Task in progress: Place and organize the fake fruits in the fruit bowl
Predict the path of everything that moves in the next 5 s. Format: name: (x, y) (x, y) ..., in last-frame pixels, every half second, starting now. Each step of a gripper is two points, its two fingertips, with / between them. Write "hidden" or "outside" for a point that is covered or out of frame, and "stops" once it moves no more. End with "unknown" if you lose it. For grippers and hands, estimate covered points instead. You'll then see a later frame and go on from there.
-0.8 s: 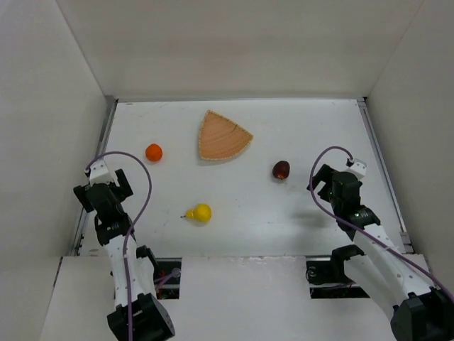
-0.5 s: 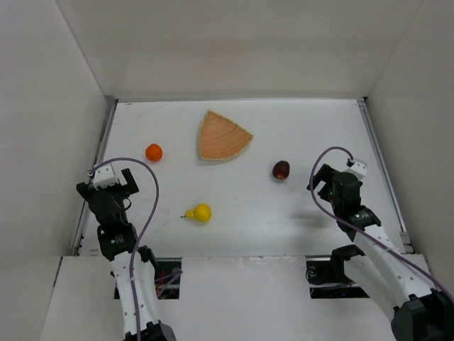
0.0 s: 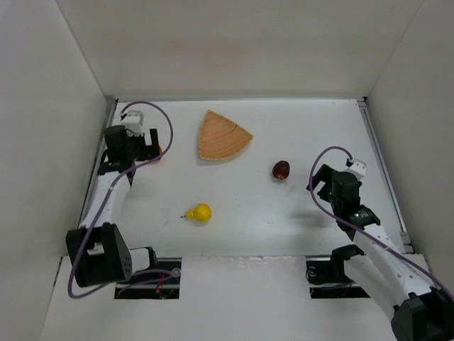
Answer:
orange fruit: (154, 153) (154, 153) (179, 143) (216, 126) hidden (220, 139) stops
yellow pear: (199, 213) (199, 213) (199, 213) (199, 213) (199, 213) (200, 213) (201, 215) hidden hidden hidden (213, 129)
robot's left gripper: (133, 147)/(159, 147) (146, 145)/(167, 148) (155, 147)/(169, 150) (215, 127)/(227, 134) (208, 122)/(227, 136) (195, 183)/(196, 208) (204, 202)/(202, 225) (210, 207)/(210, 218) (202, 129)/(211, 140) (209, 123)/(218, 129) (207, 116)/(222, 125)
robot's right gripper: (312, 178)/(333, 188) (313, 176)/(334, 186) (312, 178)/(333, 188) (311, 179)/(333, 189) (309, 179)/(331, 189) (308, 180)/(329, 189) (304, 179)/(326, 187) (303, 180)/(325, 188) (298, 183)/(320, 191) (279, 165)/(301, 171) (269, 166)/(288, 171)

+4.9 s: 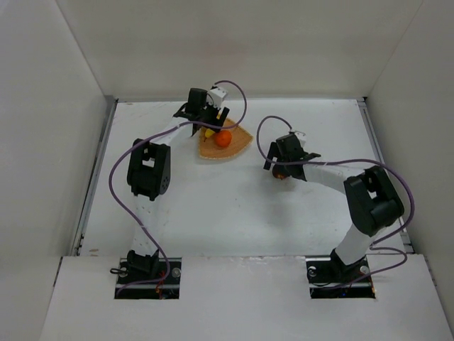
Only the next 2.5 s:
dark red apple: (281, 170) (260, 152) (241, 141) (239, 140) stops
robot's left gripper: (208, 116)/(222, 124) (181, 98)/(200, 104) (148, 131)/(168, 133) (113, 134)/(138, 130) (105, 150)/(129, 141) (109, 147)/(133, 139)
robot's right gripper: (268, 166)/(289, 171) (261, 150)/(276, 153) (233, 134)/(252, 136) (245, 126)/(267, 128) (333, 164)/(354, 177) (327, 171)/(347, 184)

